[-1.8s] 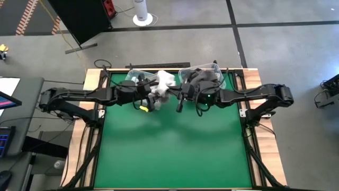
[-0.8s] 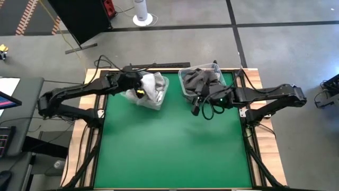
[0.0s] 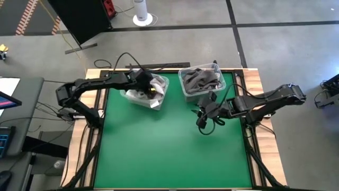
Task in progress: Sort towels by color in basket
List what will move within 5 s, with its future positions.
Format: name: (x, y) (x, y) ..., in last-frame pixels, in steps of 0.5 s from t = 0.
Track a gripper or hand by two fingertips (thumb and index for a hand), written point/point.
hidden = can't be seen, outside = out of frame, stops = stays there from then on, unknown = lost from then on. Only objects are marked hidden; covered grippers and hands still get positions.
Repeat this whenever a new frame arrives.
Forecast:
robot's left gripper: (150, 86)/(153, 89) (151, 77)/(155, 83) (144, 69)/(149, 75) (144, 71)/(149, 77) (152, 86)/(156, 91) (154, 92)/(158, 98) (150, 83)/(155, 89) (150, 93)/(154, 98) (144, 81)/(149, 87) (144, 93)/(149, 98) (147, 84)/(152, 89)
robot's right gripper: (192, 110)/(194, 105) (192, 108)/(195, 102) (199, 104)/(203, 99) (208, 102)/(211, 98) (211, 100)/(214, 97) (210, 105)/(213, 102) (210, 107)/(213, 103) stops

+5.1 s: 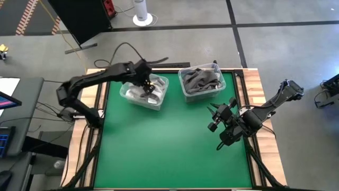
robot's left gripper: (146, 81)/(151, 86) (146, 83)/(151, 88) (149, 91)/(153, 96) (146, 80)/(150, 86) (140, 87)/(142, 95) (138, 91)/(139, 99) (140, 98)/(141, 104) (138, 101)/(138, 106) (134, 101)/(134, 106) stops
robot's right gripper: (207, 106)/(210, 103) (207, 105)/(210, 102) (207, 105)/(210, 102) (209, 106)/(212, 102) (223, 97)/(226, 94) (228, 92)/(229, 91) (216, 108)/(217, 107) (209, 108)/(209, 106) (204, 102)/(204, 102) (208, 101)/(208, 100) (208, 102)/(208, 101)

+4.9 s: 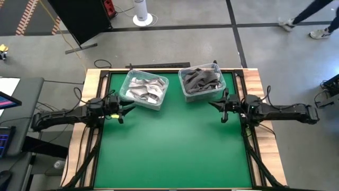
robot's left gripper: (135, 102)/(135, 106) (135, 107)/(136, 110) stops
robot's right gripper: (208, 101)/(208, 101) (208, 101)/(208, 100) (208, 102)/(208, 102) (208, 108)/(208, 108) stops

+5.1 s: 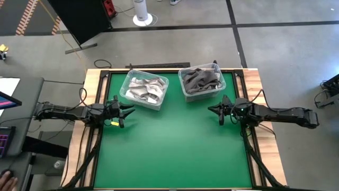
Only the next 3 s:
human hand: (0, 179)/(8, 172) (0, 179)/(6, 173) (0, 180)/(2, 173) stops

